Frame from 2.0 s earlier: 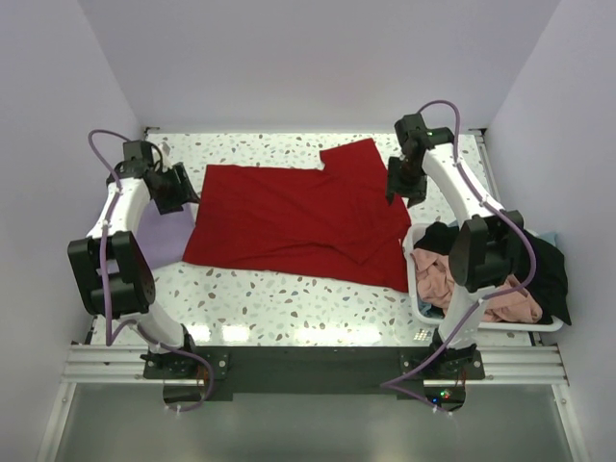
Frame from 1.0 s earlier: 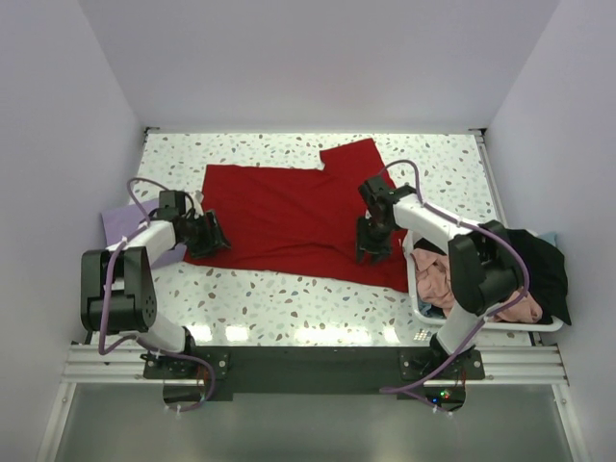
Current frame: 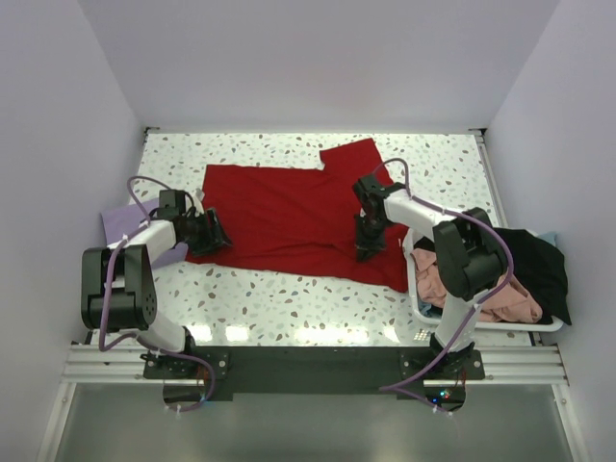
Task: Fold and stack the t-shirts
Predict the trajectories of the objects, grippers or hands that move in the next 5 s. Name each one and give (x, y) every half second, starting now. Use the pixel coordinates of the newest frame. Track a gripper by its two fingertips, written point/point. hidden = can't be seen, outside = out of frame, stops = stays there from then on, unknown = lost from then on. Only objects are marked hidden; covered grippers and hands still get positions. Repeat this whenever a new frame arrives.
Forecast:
robot's right gripper: (358, 260)/(361, 260) (358, 255)/(358, 255) (350, 234)/(350, 234) (343, 224)/(343, 224) (334, 216)/(346, 216) (343, 232)/(367, 233) (362, 264)/(387, 265) (373, 270)/(399, 272) (376, 274)/(402, 275) (365, 262)/(392, 263) (343, 246)/(369, 248)

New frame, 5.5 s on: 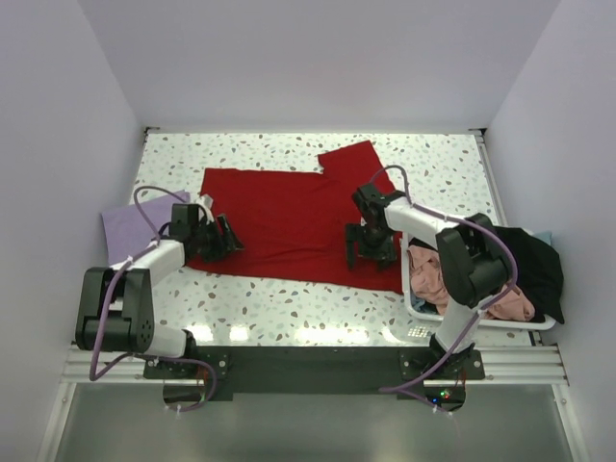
robot's left gripper: (227, 254)/(243, 247) (225, 260)/(241, 251) (224, 270)/(241, 258) (204, 207)/(226, 196) (199, 203)/(218, 193) (200, 204)/(220, 195) (201, 207)/(221, 198) (201, 209)/(221, 201) (201, 211)/(221, 203) (201, 192)/(220, 186) (201, 175)/(210, 172)
robot's right gripper: (351, 268)/(377, 269) (358, 280)/(385, 281) (358, 287)/(385, 289) (338, 219)/(365, 222) (347, 179)/(369, 184) (351, 152)/(369, 157) (355, 144)/(372, 149) (358, 147)/(371, 151) (365, 151)/(365, 151) (390, 158)/(390, 158) (394, 160)/(394, 160)

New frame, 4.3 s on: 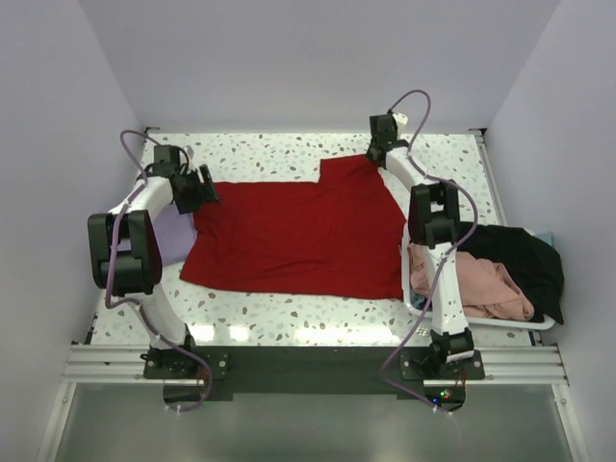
red t-shirt: (300, 232) (302, 229) (302, 229) (302, 229) (303, 225) stops
robot's left gripper: (201, 208)/(220, 200) (198, 178)/(214, 173) (203, 180)/(212, 177) (209, 175)/(209, 175) (214, 169)/(214, 169) (213, 153)/(213, 153) (210, 166)/(210, 166) (203, 180)/(203, 180) stops
robot's right gripper: (378, 156)/(378, 156) (394, 160)/(394, 160) (393, 160)/(393, 160) (392, 163)/(392, 163) (390, 142)/(390, 142) (386, 121)/(386, 121) (383, 146)/(383, 146) (384, 173)/(384, 173) (375, 159)/(380, 161) (383, 161)/(393, 166) (393, 164)/(401, 168)

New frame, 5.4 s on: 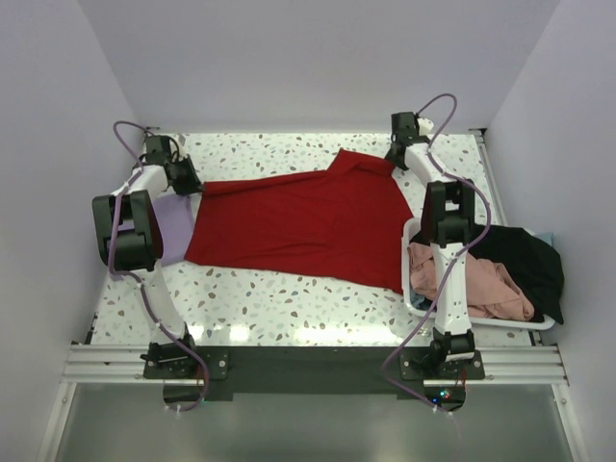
robot's right gripper: (394, 161)/(401, 165) (393, 160)/(397, 163) (395, 163)/(396, 164) (394, 165)/(394, 165) (395, 160)/(395, 160) (394, 174)/(394, 174) (396, 186)/(396, 186) (395, 194)/(395, 194) (382, 197)/(390, 199) (383, 210)/(394, 213) (385, 206)/(395, 209)

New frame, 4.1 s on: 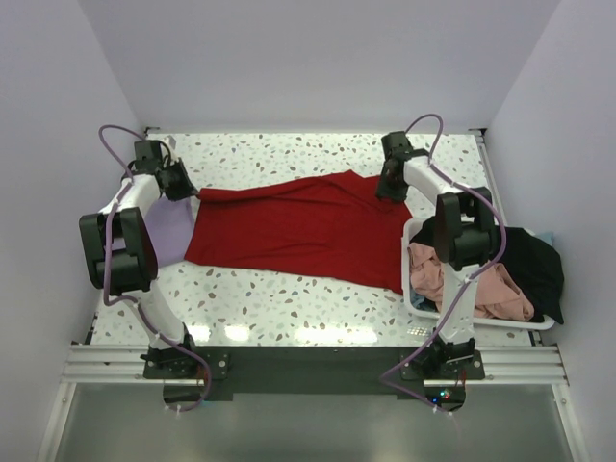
robot's left gripper: (197, 192)/(197, 192) (199, 194)/(199, 194) (199, 194)/(199, 194) (199, 194)/(199, 194) (199, 194)/(199, 194) (198, 184)/(198, 184) (194, 187)/(194, 187) (189, 207)/(196, 204) (201, 200)/(210, 196) (221, 201)/(229, 198) (224, 200)/(232, 196)
robot's right gripper: (382, 200)/(392, 203) (383, 210)/(394, 213) (386, 205)/(395, 208) (391, 205)/(391, 205) (395, 190)/(395, 190) (401, 200)/(401, 200) (397, 223)/(397, 223) (392, 247)/(392, 247) (376, 258)/(397, 263) (361, 230)/(379, 235) (355, 221)/(369, 224)

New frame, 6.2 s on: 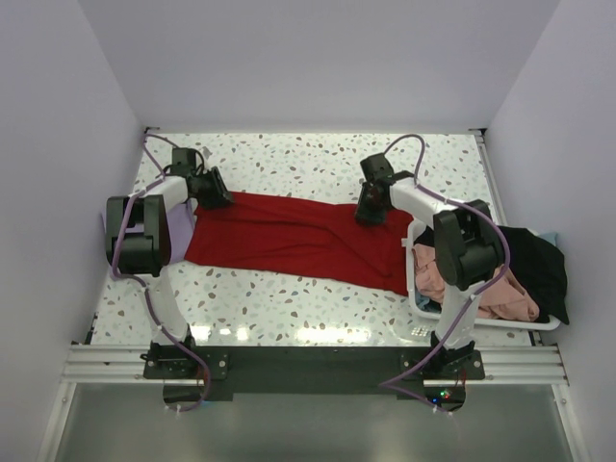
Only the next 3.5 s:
robot's right gripper: (358, 221)/(365, 224) (359, 223)/(366, 225) (358, 226)/(361, 227) (359, 228)/(359, 228) (350, 232)/(350, 232) (337, 243)/(337, 243) (326, 255)/(326, 255) (322, 262)/(322, 262)

